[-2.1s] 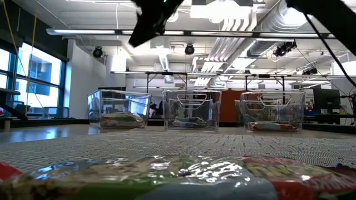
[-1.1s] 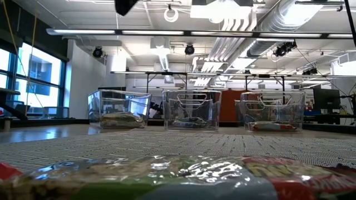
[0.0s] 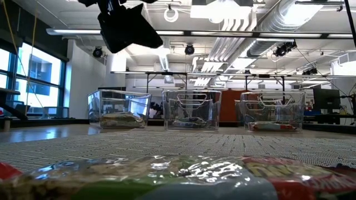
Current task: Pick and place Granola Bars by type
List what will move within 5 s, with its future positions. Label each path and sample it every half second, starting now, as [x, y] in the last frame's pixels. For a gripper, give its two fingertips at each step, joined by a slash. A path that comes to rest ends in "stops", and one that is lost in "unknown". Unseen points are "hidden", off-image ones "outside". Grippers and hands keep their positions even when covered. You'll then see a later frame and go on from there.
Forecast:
granola bar in blue and red wrapper: [179, 180] [179, 180] [179, 180] [179, 180] [204, 178] [239, 175] [300, 103] [291, 55] [257, 64] [251, 98] [251, 108]
robot's left gripper: [157, 40]/outside [106, 85]/[11, 51] [64, 86]/outside [88, 116]/outside [116, 124]/[36, 167] [111, 133]/[107, 136] [234, 56]/[234, 56] [264, 27]/[264, 27] [246, 41]/[246, 41] [245, 74]/[245, 74] [243, 82]/[243, 82]
robot's right gripper: outside outside outside outside outside outside outside outside outside [250, 18]/[253, 19] [284, 48]/[286, 47]

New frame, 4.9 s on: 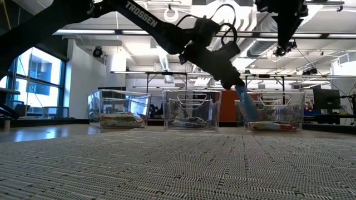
granola bar in blue and red wrapper: [248, 106] [262, 120] [267, 126] stops
robot's left gripper: [243, 81]/[243, 81] [243, 83]/[245, 84] [244, 63]/[248, 67] [165, 20]/[166, 20] [118, 19]/[118, 14] [104, 34]/[103, 28] [96, 41]/[94, 36] [98, 56]/[95, 52] [96, 58]/[92, 51] stops
robot's right gripper: [279, 45]/[282, 44] [278, 50]/[280, 52] [271, 49]/[274, 50] [268, 29]/[269, 32] [277, 4]/[270, 13] [295, 16]/[285, 24] [298, 24]/[288, 31] [294, 40]/[285, 46] stops

